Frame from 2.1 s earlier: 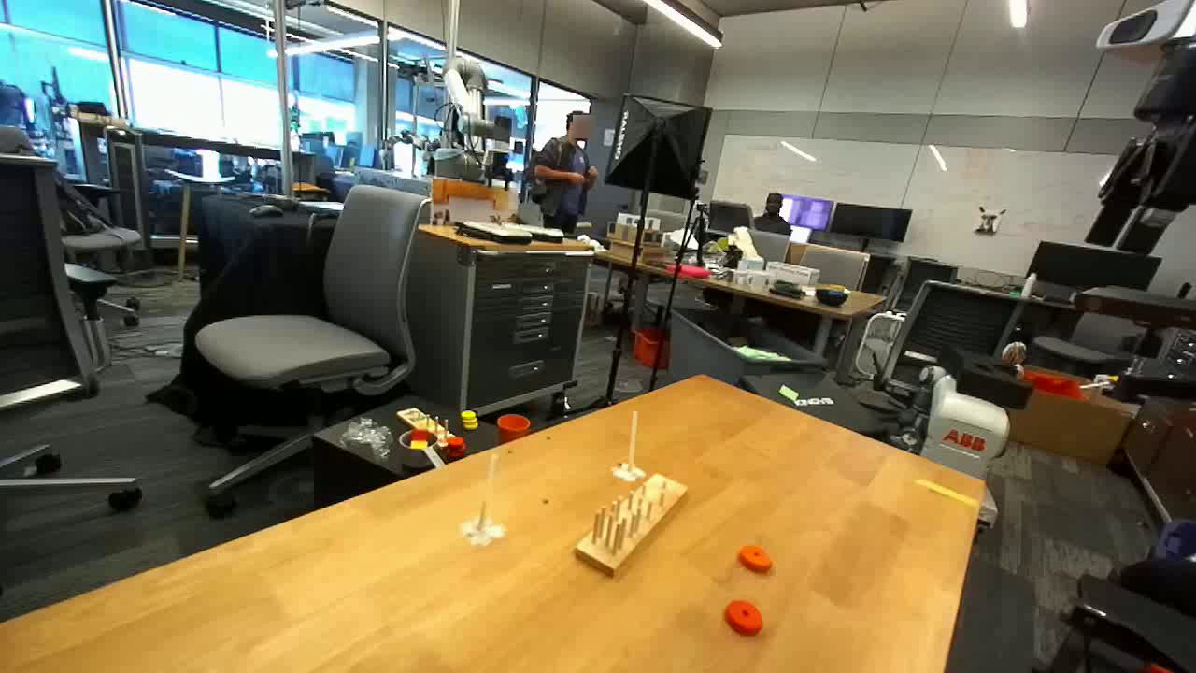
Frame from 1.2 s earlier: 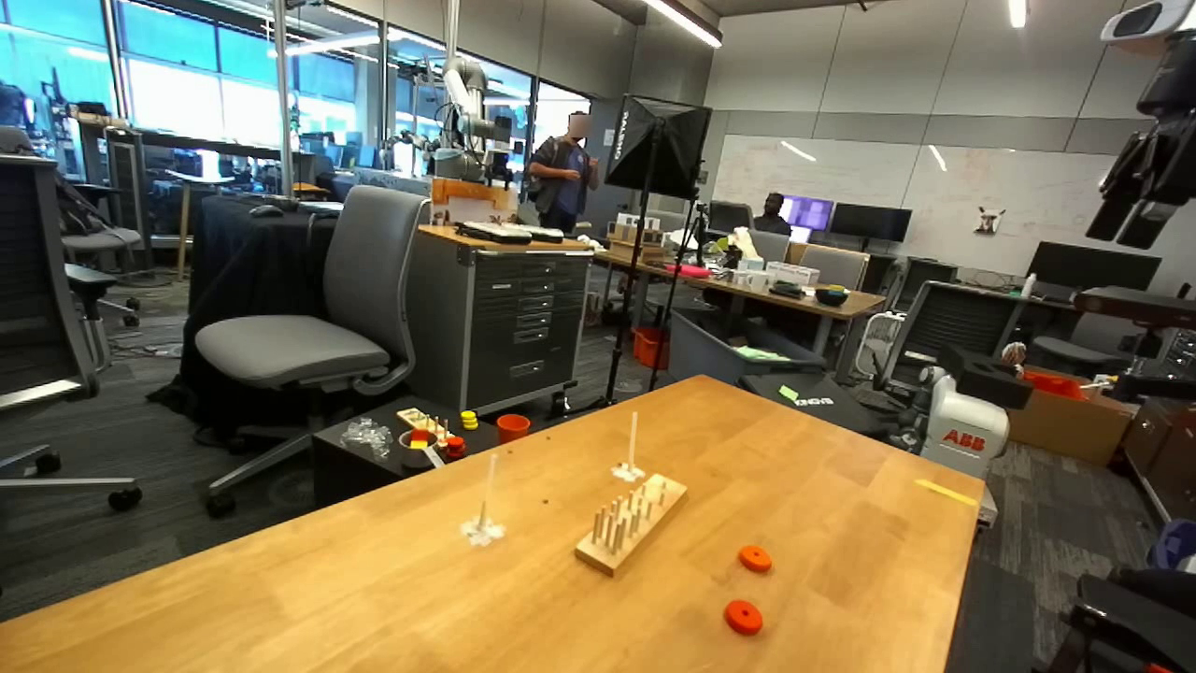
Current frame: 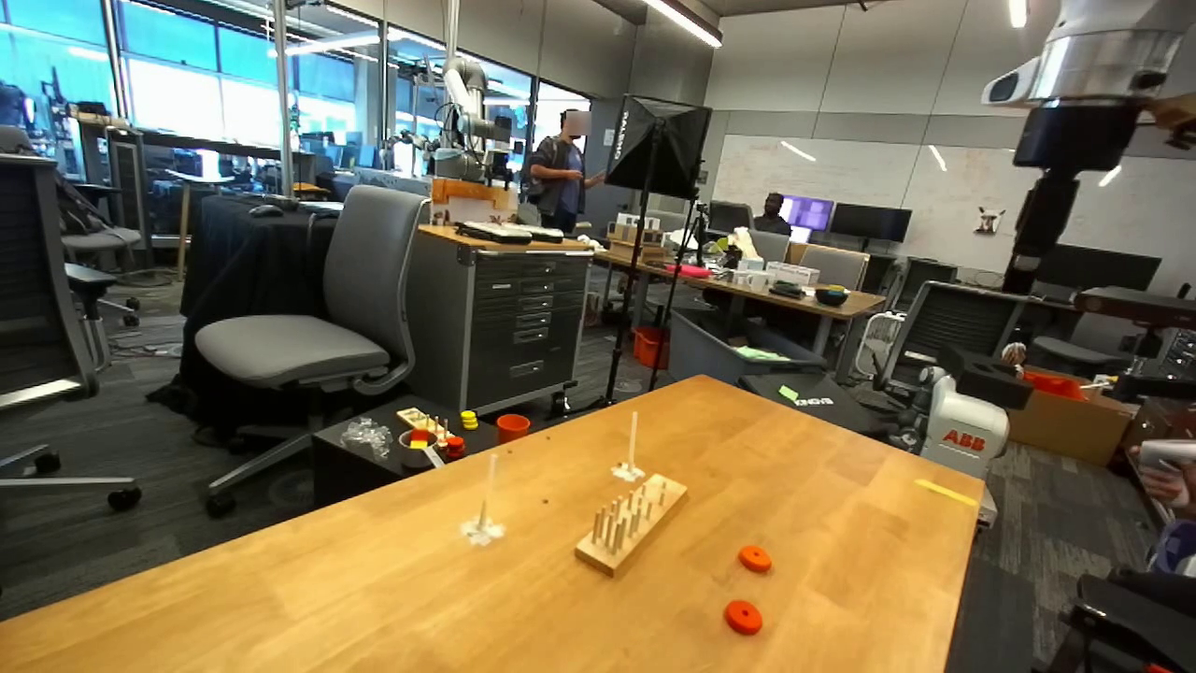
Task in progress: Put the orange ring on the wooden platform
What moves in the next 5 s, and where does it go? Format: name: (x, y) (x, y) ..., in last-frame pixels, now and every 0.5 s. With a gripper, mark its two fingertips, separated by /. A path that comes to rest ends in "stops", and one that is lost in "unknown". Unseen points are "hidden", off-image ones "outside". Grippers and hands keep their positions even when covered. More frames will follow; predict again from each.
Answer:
gripper: (1016, 277)/(1016, 291) (967, 282)/(953, 296) (911, 337)/(881, 358) (851, 418)/(813, 446) (824, 475)/(787, 509) (816, 489)/(780, 525) (793, 517)/(749, 544) (757, 558)/(703, 571) (762, 560)/(709, 572) (784, 562)/(732, 574) (785, 553)/(733, 562)

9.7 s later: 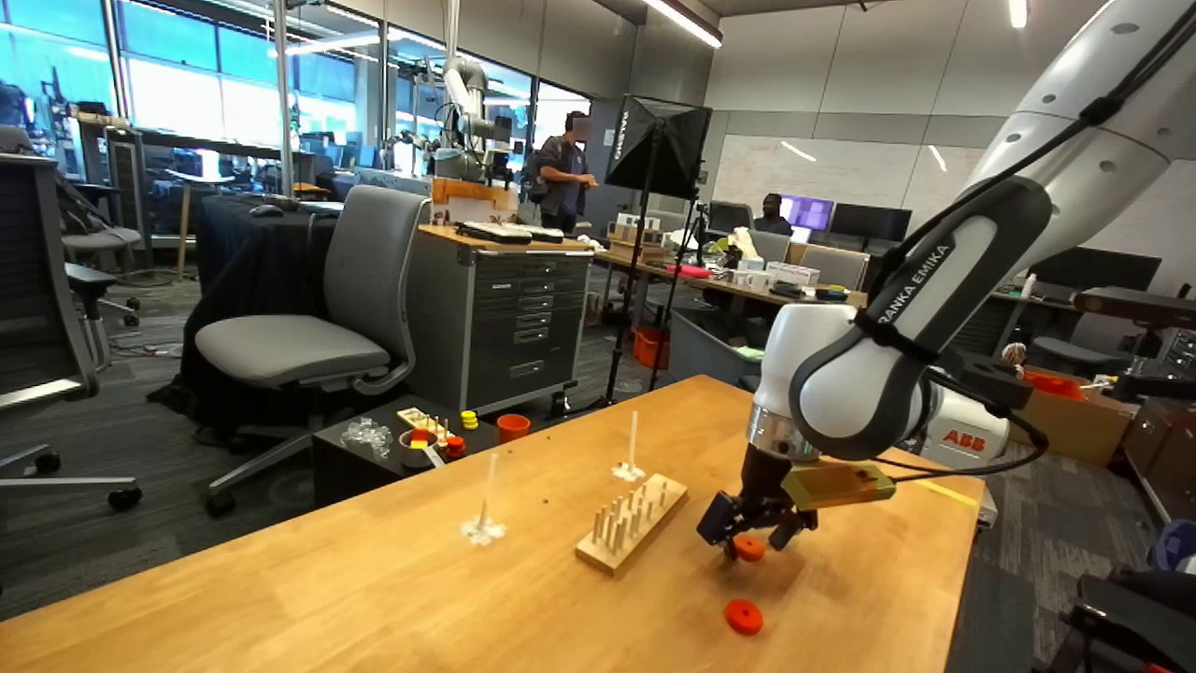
orange ring: (749, 548) (749, 549) (749, 549) (749, 548) (749, 548) (749, 548) (747, 548) (743, 549) (723, 538) (700, 511) (687, 500)
gripper: (774, 561)/(723, 572) (785, 557)/(737, 569) (790, 551)/(743, 563) (779, 543)/(729, 553) (776, 541)/(724, 550) (770, 544)/(717, 553) (756, 549)/(726, 553) (752, 547)/(728, 551) (736, 542)/(710, 545) (711, 509)/(683, 509) (695, 503)/(666, 502)

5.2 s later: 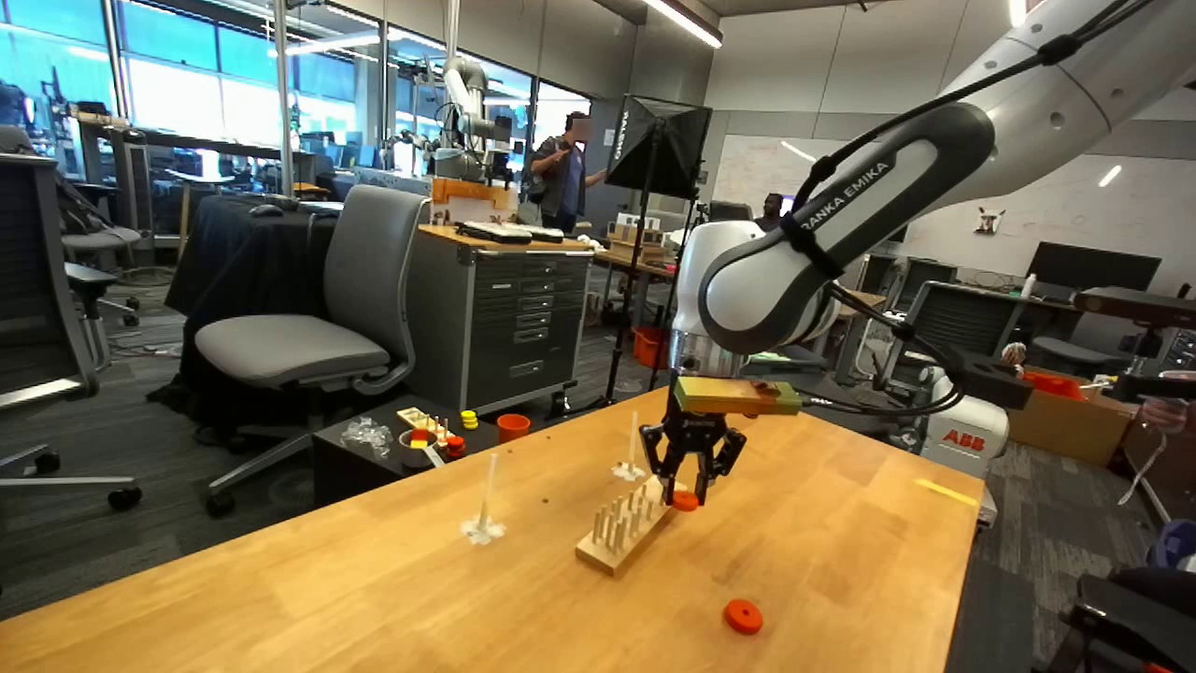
orange ring: (684, 499) (725, 490) (750, 487) (752, 494) (753, 501) (747, 500) (739, 488) (738, 477) (715, 474) (686, 456) (698, 467)
gripper: (696, 503)/(668, 503) (745, 481)/(722, 491) (761, 481)/(742, 498) (759, 491)/(742, 510) (759, 491)/(742, 510) (751, 493)/(734, 513) (744, 478)/(730, 498) (744, 466)/(733, 488) (717, 468)/(703, 488) (684, 449)/(665, 462) (706, 461)/(688, 475)

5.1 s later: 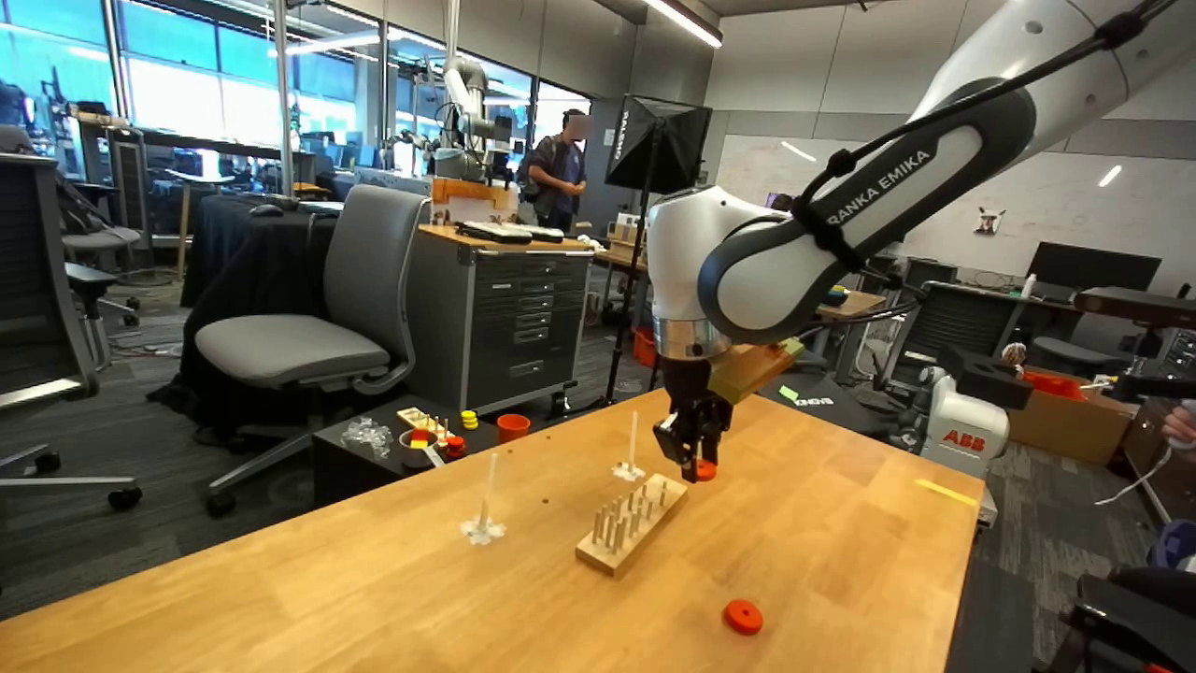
orange ring: (701, 469) (697, 476) (686, 475) (686, 475) (686, 475) (682, 477) (675, 481) (663, 484) stops
gripper: (708, 463)/(690, 478) (703, 470)/(686, 485) (692, 470)/(674, 484) (692, 469)/(674, 483) (692, 469)/(674, 484) (689, 470)/(671, 485) (682, 477)/(664, 491) (669, 477)/(651, 491) stops

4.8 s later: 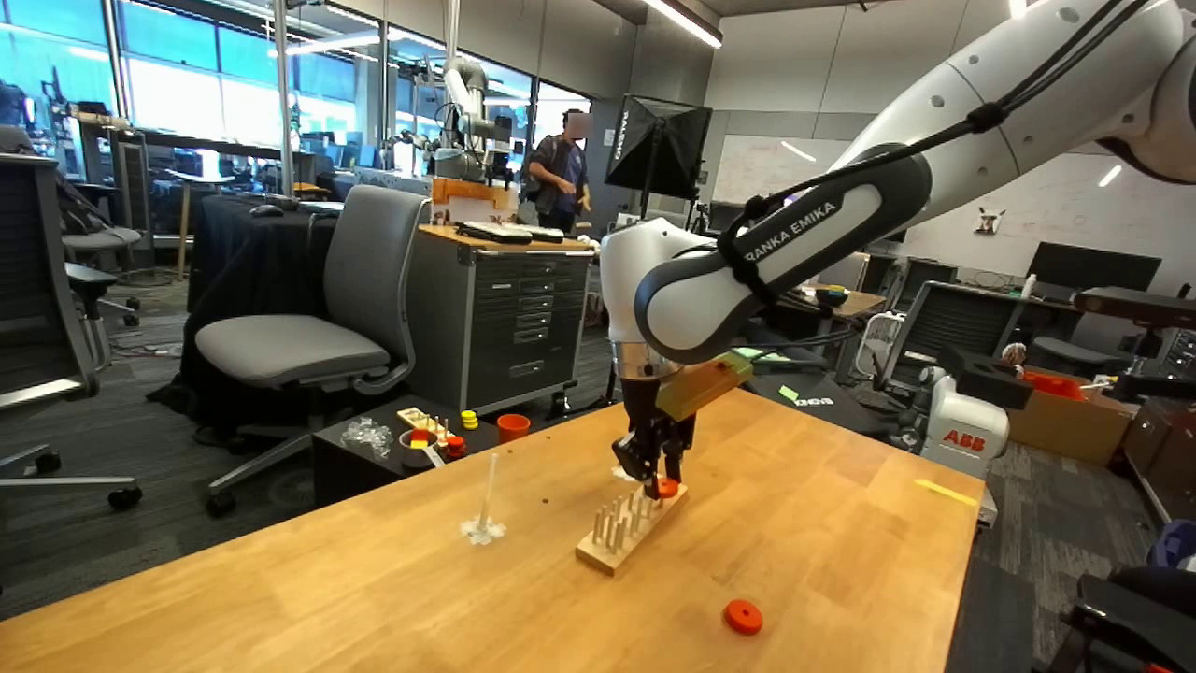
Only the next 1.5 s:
gripper: (673, 482)/(654, 496) (675, 489)/(656, 504) (679, 484)/(652, 506) (681, 445)/(642, 473)

